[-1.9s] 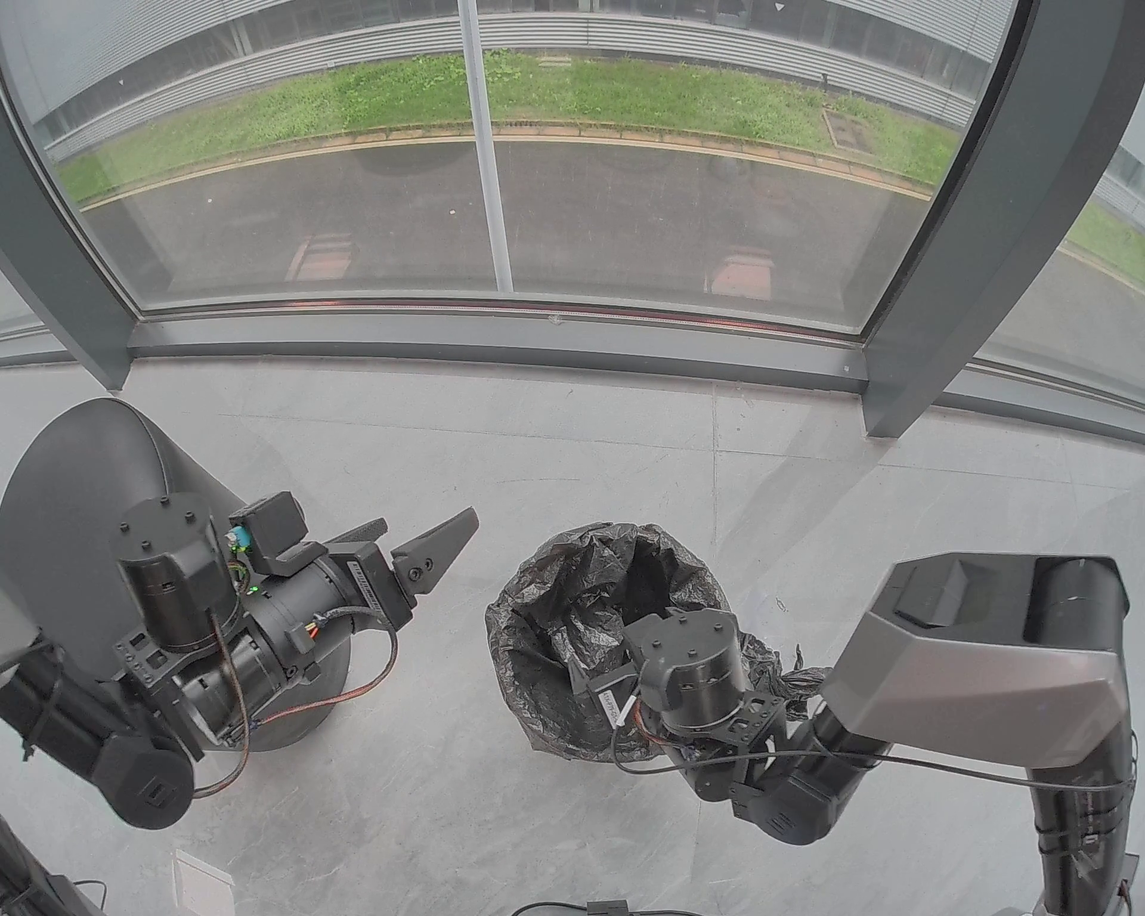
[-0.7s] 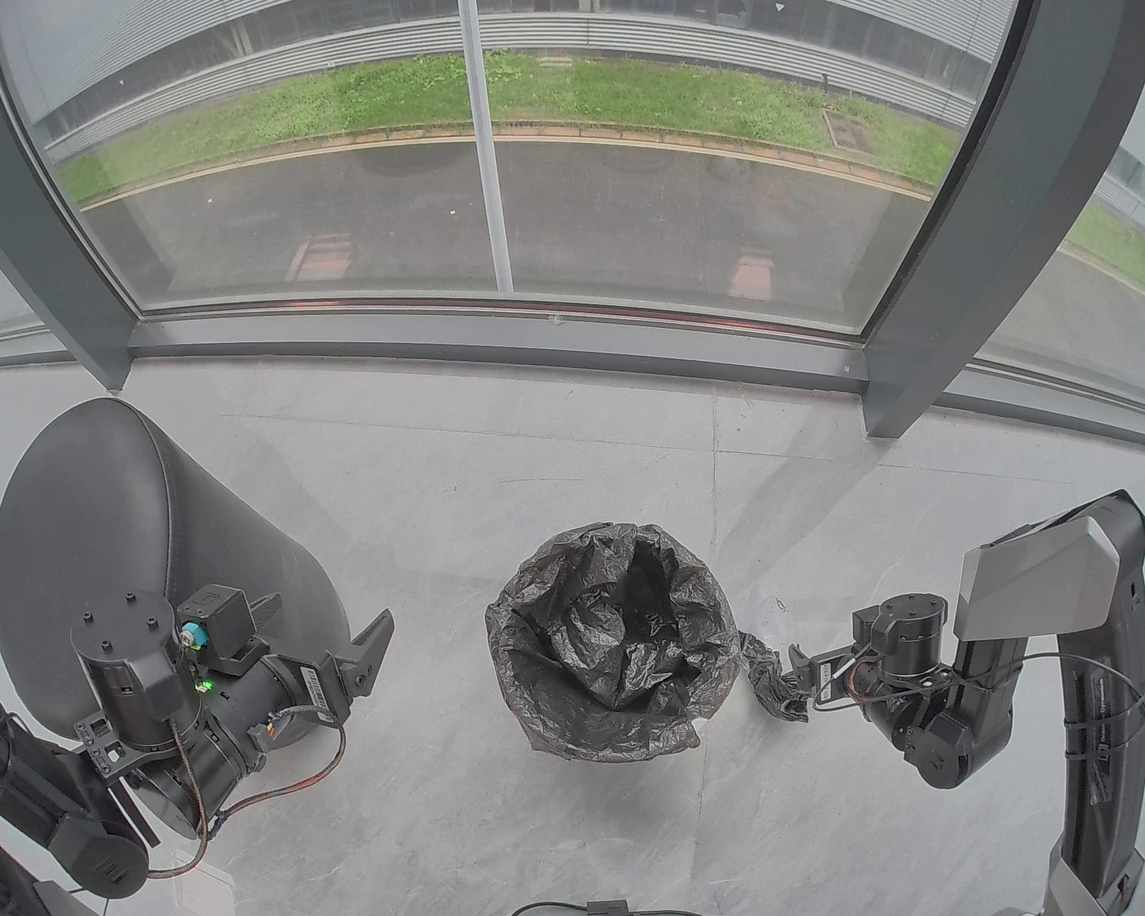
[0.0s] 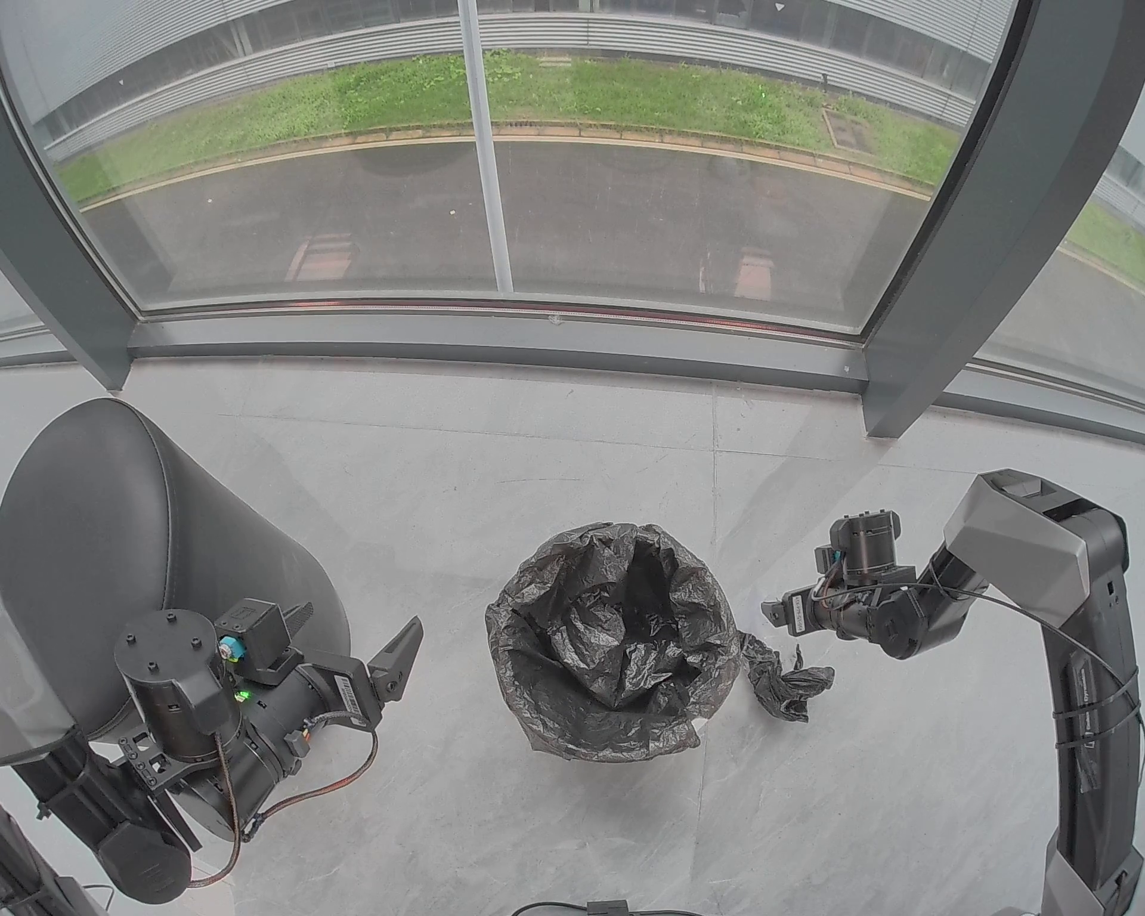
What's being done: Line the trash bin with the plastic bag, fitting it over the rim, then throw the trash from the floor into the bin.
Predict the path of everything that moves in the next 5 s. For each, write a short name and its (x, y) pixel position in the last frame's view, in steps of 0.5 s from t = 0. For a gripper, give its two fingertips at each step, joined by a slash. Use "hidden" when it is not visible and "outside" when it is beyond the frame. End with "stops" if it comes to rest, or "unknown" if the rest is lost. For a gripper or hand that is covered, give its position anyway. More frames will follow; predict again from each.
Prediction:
crumpled black plastic: (782, 678) (782, 678) (782, 678) (782, 678) (789, 669) (818, 601) (721, 613) (624, 624) (626, 650) (624, 669) (617, 676)
white printed wrapper: hidden hidden hidden hidden hidden hidden hidden (601, 528) (591, 568) (589, 597) (576, 637)
robot's left gripper: (319, 617)/(420, 634) (329, 639)/(428, 659) (330, 641)/(429, 661) (331, 643)/(429, 663) (331, 642)/(429, 662) (330, 641)/(429, 661) (327, 636)/(426, 655) (321, 628)/(422, 647) (325, 633)/(426, 654) stops
robot's right gripper: (767, 607)/(831, 590) (751, 591)/(814, 575) (731, 587)/(793, 571) (726, 607)/(786, 590) (757, 600)/(760, 599) (791, 516)/(795, 516) (716, 429)/(722, 429) (588, 478)/(594, 476) (584, 532)/(589, 530) (576, 549)/(597, 543) (532, 563)/(634, 533)

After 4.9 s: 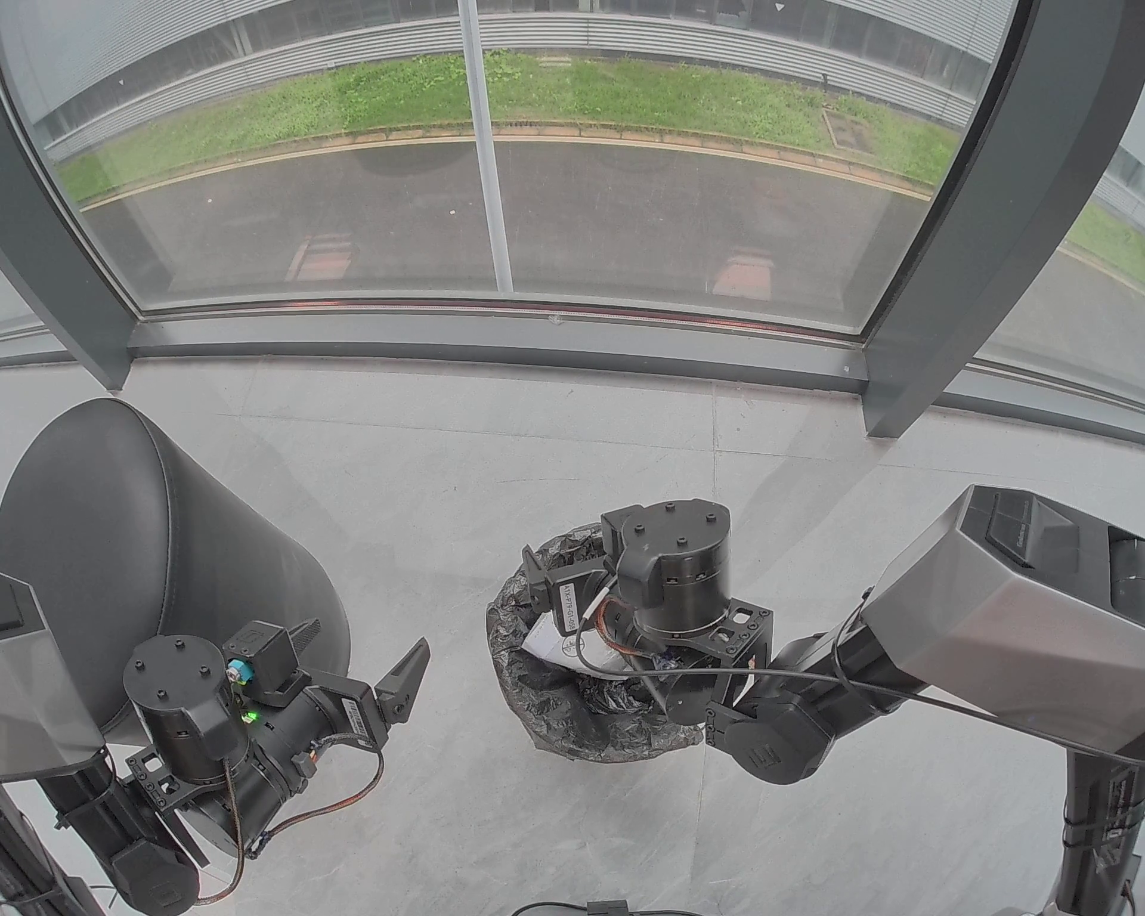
trash bin with black liner: (612, 642) (612, 642) (612, 642) (621, 642) (644, 642) stops
crumpled black plastic: (617, 676) (616, 675) (614, 673) (622, 673) (643, 674) (651, 674) stops
white printed wrapper: (576, 637) (576, 638) (576, 638) (584, 639) (605, 639) stops
robot's right gripper: (532, 552)/(635, 524) (517, 647)/(610, 619) (498, 632)/(585, 625) (508, 628)/(588, 622) (526, 627)/(605, 623) (558, 624)/(642, 617) (582, 625)/(664, 616) (590, 632)/(668, 622) (587, 637)/(663, 626) (585, 613)/(665, 606) (617, 604)/(712, 598)

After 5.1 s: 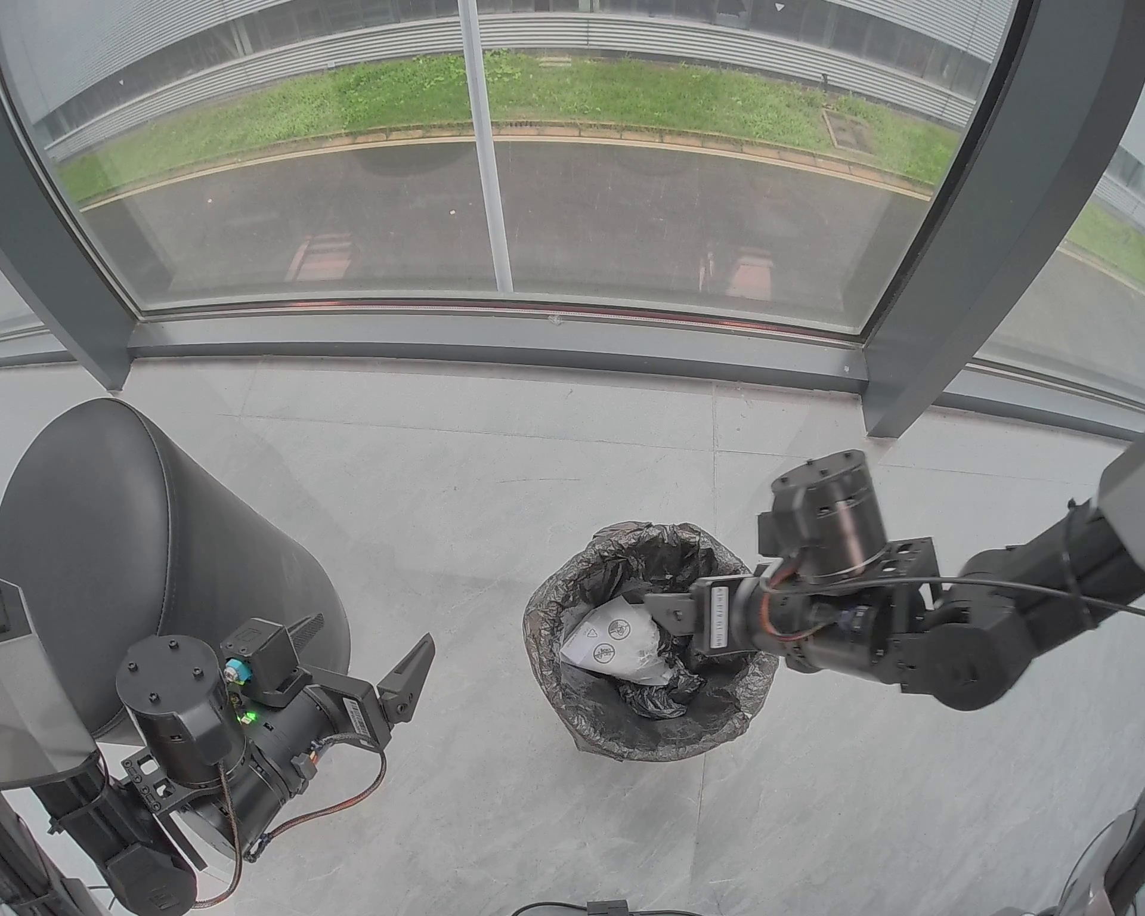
robot's left gripper: (329, 628)/(432, 651) (267, 571)/(382, 600) (171, 564)/(283, 592) (52, 615)/(144, 637) outside/(48, 713) outside/(50, 761) (29, 770)/(98, 791) (28, 768)/(99, 792) (58, 783)/(141, 826) (54, 783)/(131, 818) unknown
robot's right gripper: (655, 601)/(752, 592) (888, 584)/(976, 564) (1121, 567)/outside outside (1123, 728)/outside (1102, 745)/outside (1114, 733)/outside (1113, 734)/outside (1093, 754)/outside (1084, 764)/outside unknown

